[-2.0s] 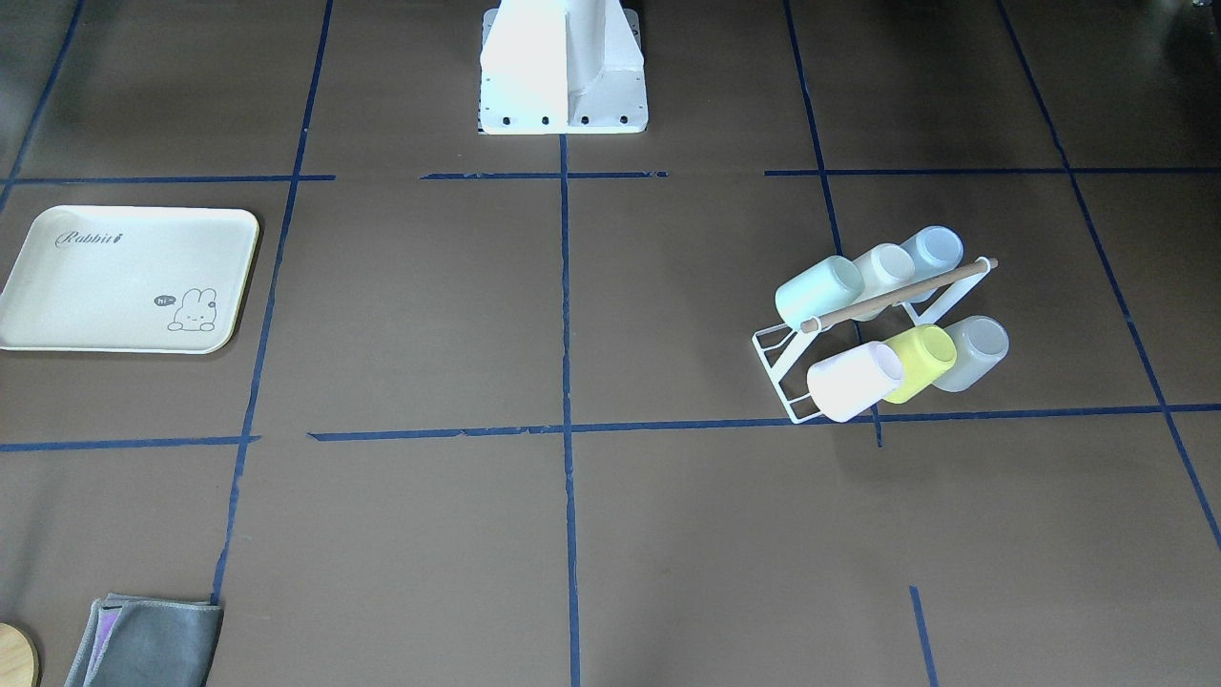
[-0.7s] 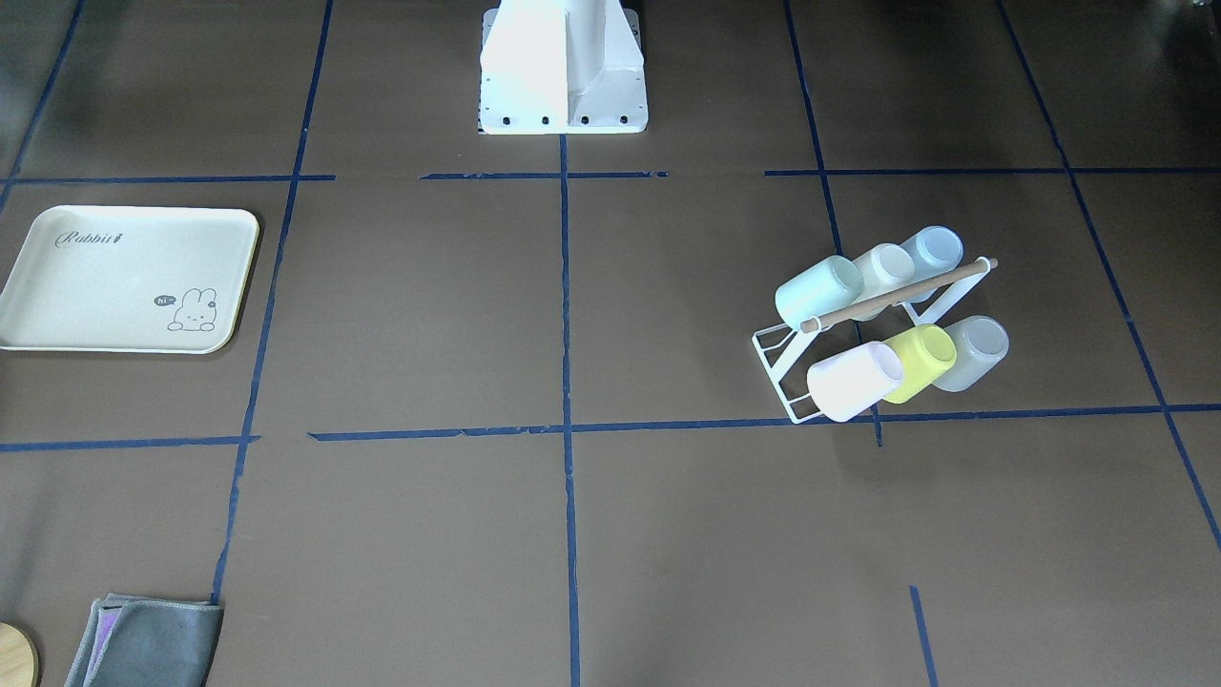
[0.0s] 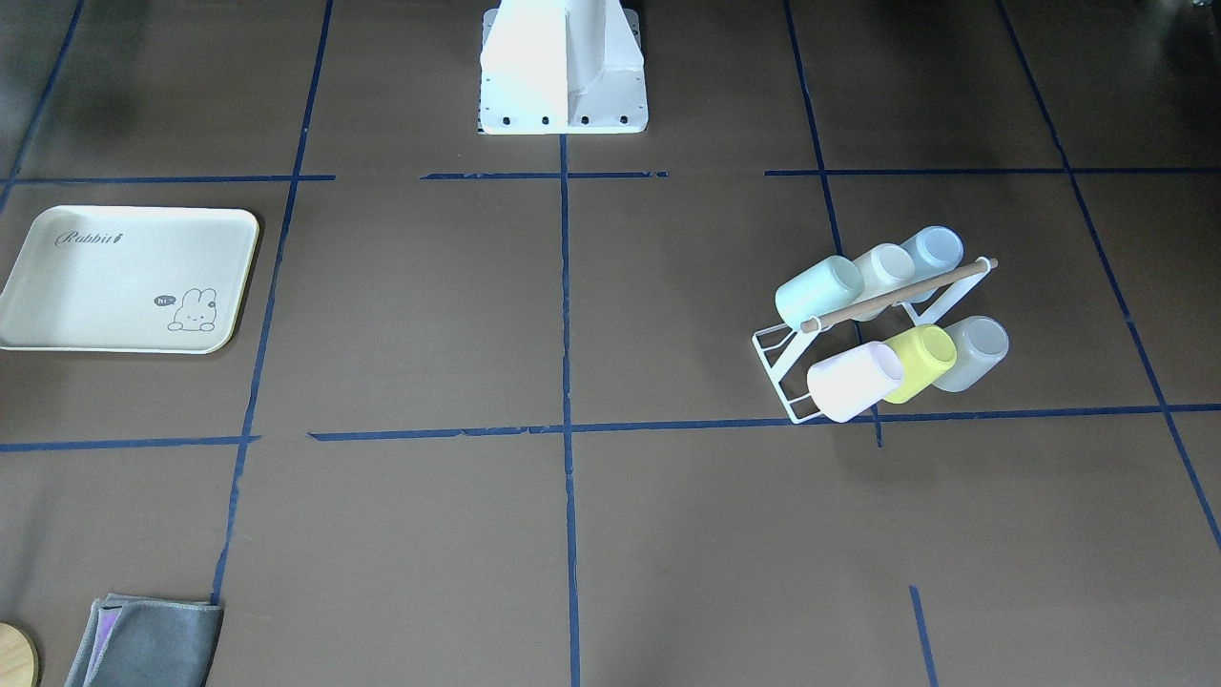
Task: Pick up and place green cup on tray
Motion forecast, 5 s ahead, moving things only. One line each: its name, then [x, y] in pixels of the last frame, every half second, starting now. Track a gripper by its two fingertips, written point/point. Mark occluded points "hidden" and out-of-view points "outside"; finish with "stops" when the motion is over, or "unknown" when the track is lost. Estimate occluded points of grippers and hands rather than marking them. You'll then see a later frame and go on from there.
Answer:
white rabbit tray: [128, 279] [128, 279] [128, 279] [128, 279] [128, 279] [128, 279] [129, 279] [132, 280] [137, 282] [143, 294] [179, 305]
robot's right gripper: outside outside outside [16, 271]/outside [37, 273]/outside [55, 272]/outside [53, 273]/[7, 271] [35, 274]/[28, 274] [35, 274]/[31, 274] [9, 271]/[5, 271] [41, 295]/[38, 296]

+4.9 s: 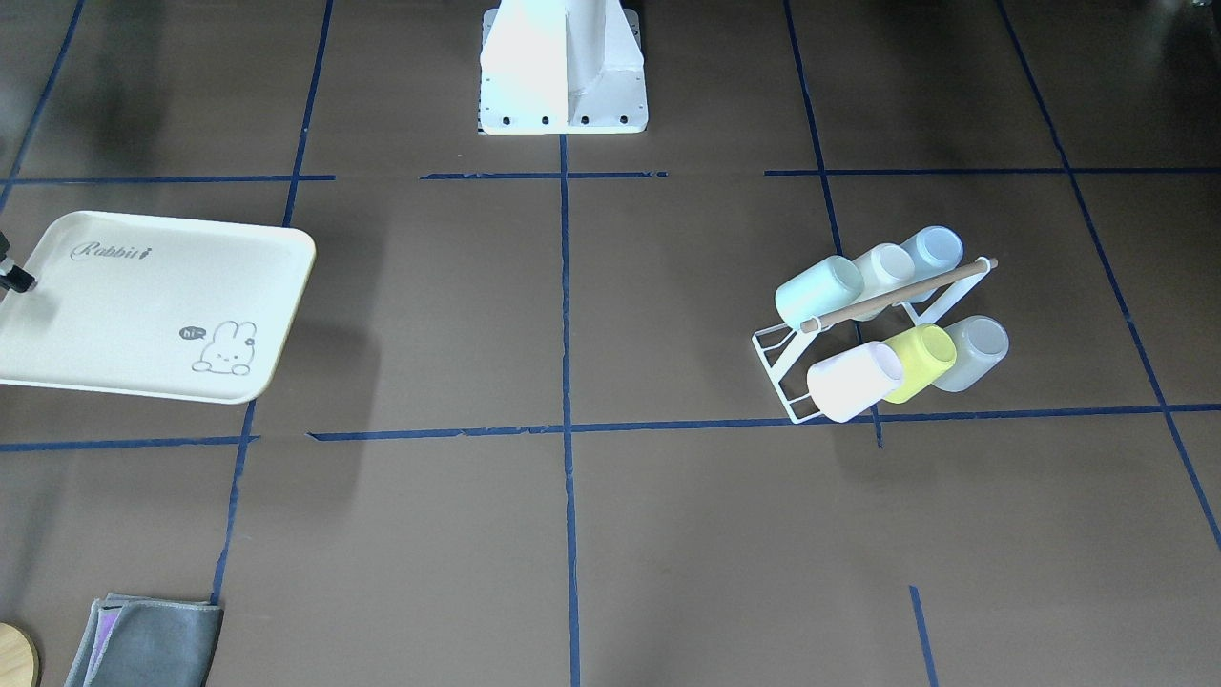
white rabbit tray: [149, 305] [310, 305] [470, 305] [534, 298] [565, 289] stops
robot's left gripper: outside outside outside outside outside outside outside outside outside/[1136, 102] [1149, 126]/[1052, 99] [1049, 136]/[978, 112]
robot's right gripper: [28, 287]/[25, 287] [171, 320]/[168, 321] [370, 314]/[367, 315] [446, 294]/[443, 294] [456, 286]/[453, 287] [471, 273]/[447, 281] [458, 258]/[396, 268] [387, 279]/[317, 284] [289, 298]/[214, 308] [188, 308]/[111, 322] [141, 314]/[61, 328]

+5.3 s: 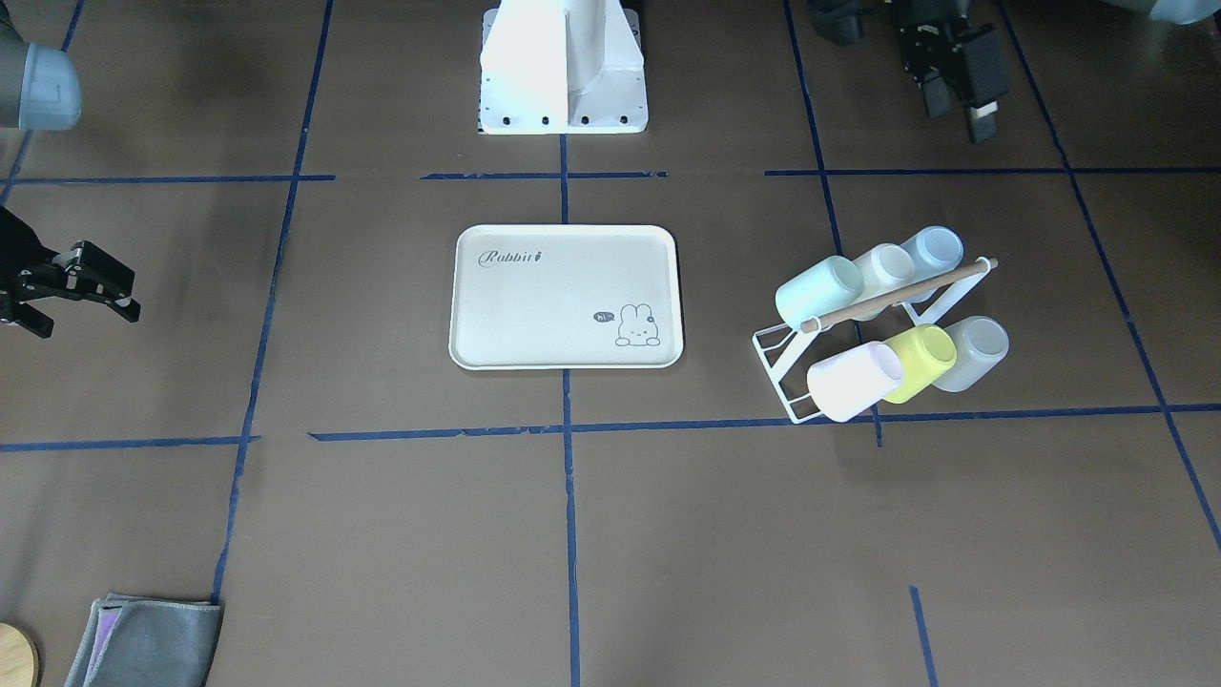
robot's left gripper: [980, 141]/[942, 117] [867, 171]/[883, 147] [792, 226]/[830, 197] [768, 256]/[811, 227] [773, 283]/[815, 253] [790, 306]/[831, 274] [800, 317]/[840, 285] [806, 319]/[843, 288] [816, 320]/[846, 295] [828, 317]/[860, 288] [826, 311]/[859, 281]

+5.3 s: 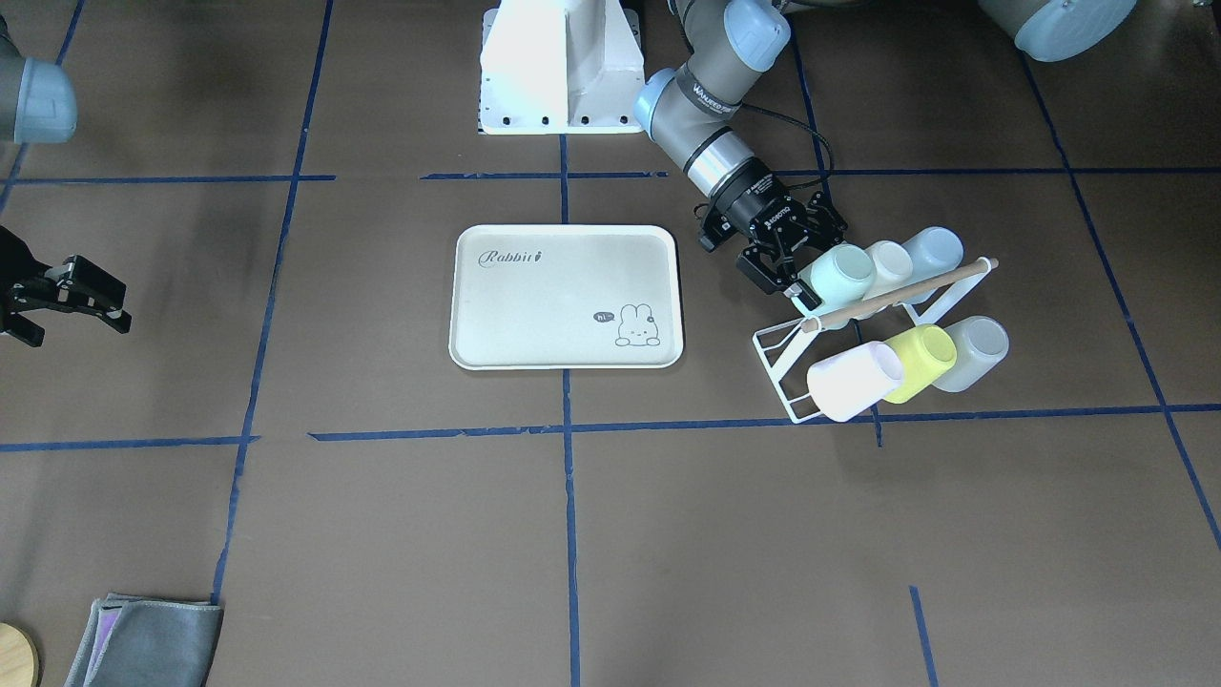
mint green cup: [834, 281] [838, 271] [834, 247] [826, 214] [817, 180] [768, 168] [680, 177] [592, 185] [583, 227] [584, 252] [584, 273]
robot's left gripper: [823, 308]/[857, 277] [827, 299]/[862, 267] [834, 281]/[870, 249] [849, 242]/[885, 214] [847, 182]/[866, 168] [766, 170]/[748, 166] [677, 161]/[638, 153] [617, 208]/[571, 187] [606, 252]/[560, 226] [615, 287]/[572, 263] [605, 294]/[562, 273]

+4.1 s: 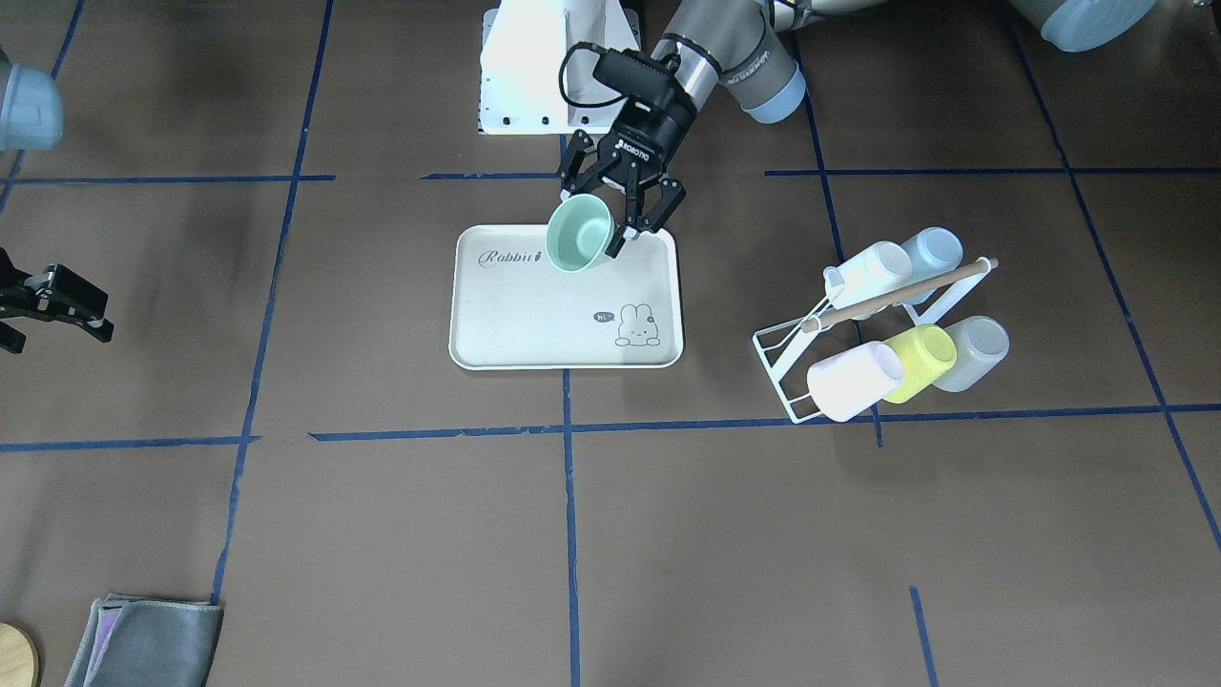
mint green cup: [582, 233] [584, 255] [583, 274] stops
robot's left gripper: [607, 258]/[562, 232] [615, 288]/[571, 264] [603, 295]/[560, 274] [593, 305]/[551, 285] [590, 308]/[549, 289] [593, 305]/[540, 280] [595, 304]/[539, 278] [590, 292]/[533, 264] [595, 259]/[532, 229] [611, 247]/[539, 218] [679, 274]/[599, 241]
robot's right gripper: [108, 335]/[27, 346] [106, 335]/[25, 346] [105, 336]/[24, 346] [76, 339]/outside outside outside outside outside outside outside outside

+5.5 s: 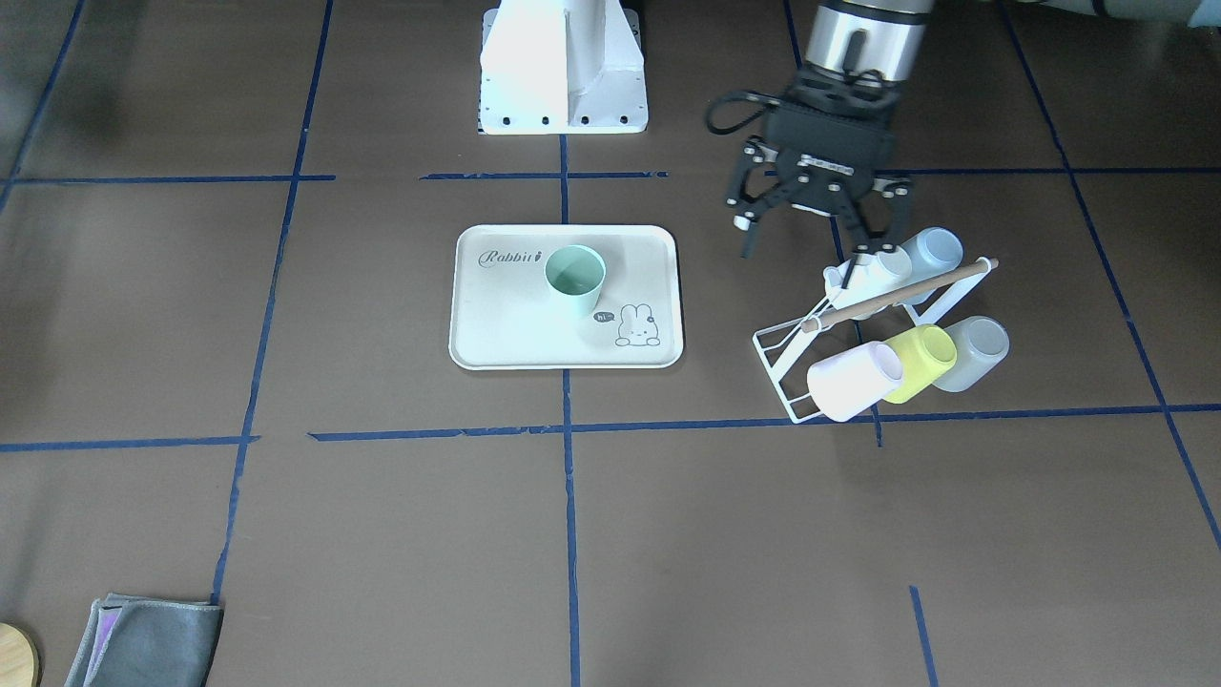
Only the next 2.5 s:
robot's left gripper: [839, 285]/[748, 257] [1074, 271]/[973, 246] outside/[1162, 253] outside outside outside

